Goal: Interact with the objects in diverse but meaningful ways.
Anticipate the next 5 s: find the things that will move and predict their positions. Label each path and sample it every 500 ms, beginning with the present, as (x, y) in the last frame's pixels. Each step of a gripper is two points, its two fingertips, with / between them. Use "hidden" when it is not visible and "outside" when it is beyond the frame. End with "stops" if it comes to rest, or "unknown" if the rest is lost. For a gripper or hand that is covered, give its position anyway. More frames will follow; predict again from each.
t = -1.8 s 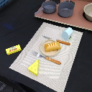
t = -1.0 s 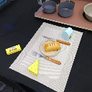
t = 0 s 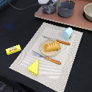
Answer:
light blue milk carton: (67, 34) (67, 34) (67, 34) (67, 34) (67, 34) (67, 34) (67, 34) (67, 34) (66, 33) (63, 32) (57, 29)
gripper: (50, 9)/(58, 3) (57, 15)/(65, 9) (62, 21)/(70, 15) (63, 25)/(72, 19) (63, 28)/(70, 22) (66, 31)/(74, 25) (66, 34)/(73, 28) (65, 35)/(72, 29) (66, 34)/(71, 30) (63, 31)/(68, 28) (56, 27)/(62, 24)

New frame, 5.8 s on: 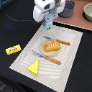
light blue milk carton: (47, 24) (46, 25) (46, 27) (45, 28) stops
gripper: (46, 23)/(51, 20) (44, 23)/(50, 20) (43, 25)/(49, 22) (43, 27)/(48, 24) (43, 27)/(48, 25) (43, 27)/(51, 23) (45, 19)/(55, 14) (45, 18)/(54, 12) (45, 18)/(52, 11) (46, 20)/(51, 12) (46, 24)/(49, 15)

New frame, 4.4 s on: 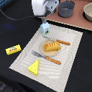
toy bread loaf: (53, 47) (53, 47) (53, 47) (53, 47) (53, 47) (53, 47) (53, 47) (53, 47) (55, 45) (61, 40) (66, 34)
gripper: (46, 19)/(51, 12) (46, 23)/(49, 15) (49, 28)/(52, 20) (51, 34)/(55, 25) (52, 41)/(54, 31) (52, 46)/(53, 36) (54, 49)/(55, 39) (54, 50)/(55, 41) (55, 49)/(56, 43) (63, 44)/(63, 38) (70, 36)/(69, 29)

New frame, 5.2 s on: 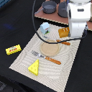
toy bread loaf: (67, 32) (69, 28) (69, 26) (67, 29) (66, 31) (65, 34) (65, 35) stops
gripper: (71, 34)/(70, 27) (74, 29)/(72, 23) (73, 27)/(72, 21) (71, 30)/(69, 24) (68, 34)/(67, 28) (67, 37)/(66, 31) (69, 38)/(67, 29) (73, 34)/(70, 25) (75, 28)/(73, 19) (72, 22)/(69, 13) (64, 22)/(62, 12)

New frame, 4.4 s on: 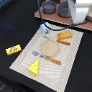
yellow butter block: (14, 50) (14, 50) (14, 50) (14, 50) (14, 50) (14, 50) (14, 50) (14, 50) (14, 50) (14, 50) (13, 52)
gripper: (73, 23)/(70, 14) (65, 22)/(64, 12) (56, 25)/(56, 15) (47, 29)/(49, 18) (38, 34)/(41, 22) (28, 40)/(33, 28) (22, 47)/(24, 35) (15, 50)/(16, 39) (12, 52)/(14, 42) (12, 55)/(13, 45) (12, 54)/(12, 50)

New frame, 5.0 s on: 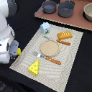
yellow butter block: (13, 52) (16, 47) (18, 43) hidden hidden hidden hidden hidden (34, 43) stops
gripper: (12, 54)/(12, 50) (12, 52)/(13, 47) (14, 44)/(15, 40) (23, 42)/(23, 38) (29, 40)/(29, 36) (32, 41)/(31, 37) (32, 42)/(32, 38) (33, 43)/(32, 39) (34, 45)/(33, 37) (38, 41)/(37, 32) (42, 38)/(40, 28)

